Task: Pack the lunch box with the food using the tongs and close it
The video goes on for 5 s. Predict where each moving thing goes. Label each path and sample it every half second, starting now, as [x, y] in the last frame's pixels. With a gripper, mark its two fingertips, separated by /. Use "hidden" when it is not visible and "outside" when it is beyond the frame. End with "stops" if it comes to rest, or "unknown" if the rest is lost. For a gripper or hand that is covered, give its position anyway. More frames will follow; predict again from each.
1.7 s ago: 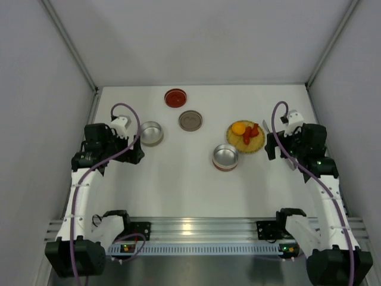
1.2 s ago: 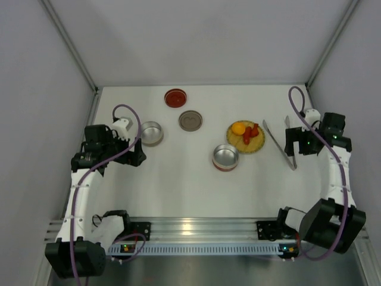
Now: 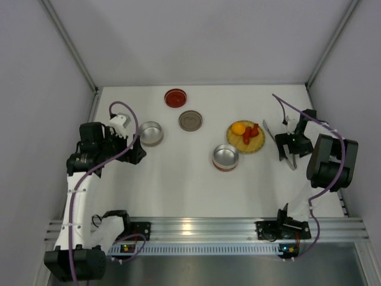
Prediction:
metal tongs: [284, 144] [284, 144] [284, 143] [286, 142] [296, 137] [283, 131] [269, 128] [264, 126] [264, 126] [267, 125] [268, 123]
robot's right gripper: [280, 160]/[299, 157] [277, 153]/[295, 150] [278, 150]/[293, 147] [281, 148]/[290, 146] [295, 140]/[301, 138] [289, 134]/[294, 132] [265, 134]/[270, 131] [261, 130]/[265, 128] [262, 130]/[266, 129] [264, 131]/[266, 130] [266, 130]/[267, 129]

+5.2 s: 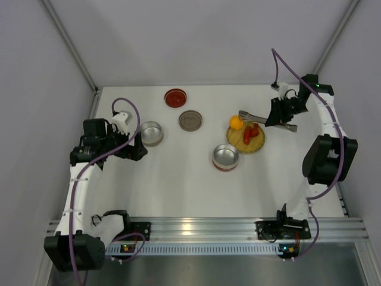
metal tongs: [267, 122] [224, 114] [185, 117] [175, 123] [173, 124] [187, 113] [241, 131] [262, 141] [263, 146] stops
round orange food: [236, 122] [194, 116] [156, 121] [148, 128] [150, 129] stops
robot's left gripper: [129, 146]/[147, 151] [128, 137]/[146, 140] [122, 134]/[139, 133] [119, 133]/[136, 130] [120, 132]/[136, 130] [120, 132]/[137, 131] [120, 137]/[137, 139] stops
robot's right gripper: [265, 126]/[267, 125] [225, 117]/[227, 116] [184, 121]/[186, 120] [174, 128]/[175, 127] [172, 130]/[177, 128] [180, 124]/[184, 121] [243, 130]/[248, 128] [260, 145]/[266, 143] [260, 151]/[266, 150] [258, 152]/[266, 151] [256, 151]/[263, 151]

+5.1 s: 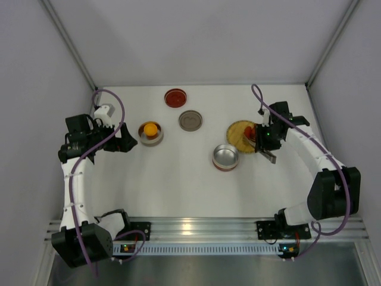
metal tongs: [260, 148] [258, 147] [260, 139] [256, 152] [255, 158] [253, 159] [252, 158] [252, 156] [265, 141] [270, 137] [270, 137]
red sausage: [248, 134] [245, 132] [237, 126] [226, 143] [225, 154] [224, 156] [224, 158] stops
robot's right gripper: [256, 151]/[263, 151] [256, 151]/[261, 150] [259, 142]/[264, 140] [255, 156]/[258, 153] [255, 163]/[258, 161] [253, 164]/[256, 162] [251, 163]/[254, 161] [249, 163]/[254, 159] [261, 144]/[267, 142] [269, 138]/[278, 137] [265, 140]/[274, 139]

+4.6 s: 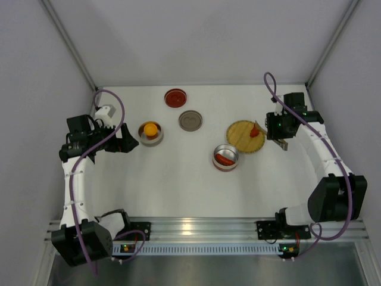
metal tongs: [271, 136] [269, 137] [267, 139] [266, 139] [264, 139] [259, 147] [257, 152] [257, 153] [256, 154] [267, 143] [287, 132]
reddish chicken drumstick: [255, 130] [255, 130] [256, 130] [255, 129] [248, 127] [234, 137] [230, 145] [230, 148] [230, 151] stops
robot's right gripper: [268, 138]/[277, 137] [264, 140]/[273, 140] [262, 142]/[271, 142] [263, 143]/[269, 142] [262, 142]/[267, 141] [258, 152]/[261, 149] [256, 156]/[259, 153] [257, 159]/[260, 156] [256, 160]/[261, 155] [257, 150]/[261, 147] [287, 133]/[292, 132]

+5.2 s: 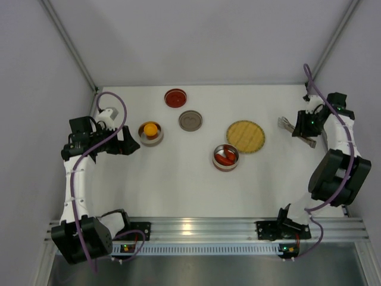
metal tongs: [296, 132] [292, 144] [290, 151] stops
round grey-brown lid: [190, 120] [190, 120] [190, 120] [190, 120] [190, 120] [190, 120] [190, 121] [191, 122] [193, 130] [196, 123] [197, 121]
robot's left gripper: [122, 143]/[139, 145] [122, 145]/[139, 147] [122, 147]/[139, 149] [124, 139]/[141, 143] [169, 120]/[179, 134] [186, 122]/[187, 134] [190, 129]/[189, 136] [191, 131]/[190, 137] [193, 143]/[193, 143] [195, 128]/[195, 128] [196, 132]/[196, 132]
robot's right gripper: [293, 135]/[298, 135] [288, 148]/[296, 148] [282, 157]/[300, 156] [288, 133]/[307, 129] [284, 126]/[303, 119] [278, 138]/[295, 132] [274, 142]/[289, 137] [272, 145]/[286, 139] [270, 149]/[284, 143] [260, 149]/[267, 145] [234, 138]/[236, 141]

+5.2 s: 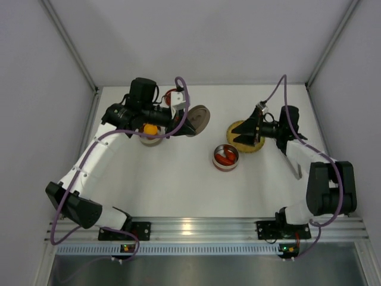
round grey-brown lid: [197, 120] [199, 123] [202, 122] [203, 122] [203, 121] [201, 122] [201, 123] [201, 125] [202, 134] [205, 144] [208, 153]
robot's left gripper: [196, 132]/[196, 132] [199, 132]/[199, 132] [201, 133]/[201, 133] [202, 134]/[202, 134] [202, 133]/[202, 133] [200, 136]/[200, 136] [200, 137]/[200, 137] [200, 138]/[200, 138] [157, 117]/[164, 130] [149, 126]/[153, 138] [164, 142]/[166, 157]
robot's right gripper: [232, 131]/[233, 140] [222, 116]/[218, 128] [210, 118]/[206, 128] [204, 122]/[202, 129] [203, 126]/[202, 126] [204, 125]/[204, 125] [205, 123]/[204, 125] [203, 124]/[203, 125] [208, 121]/[208, 121] [213, 144]/[213, 143] [208, 148]/[208, 147]

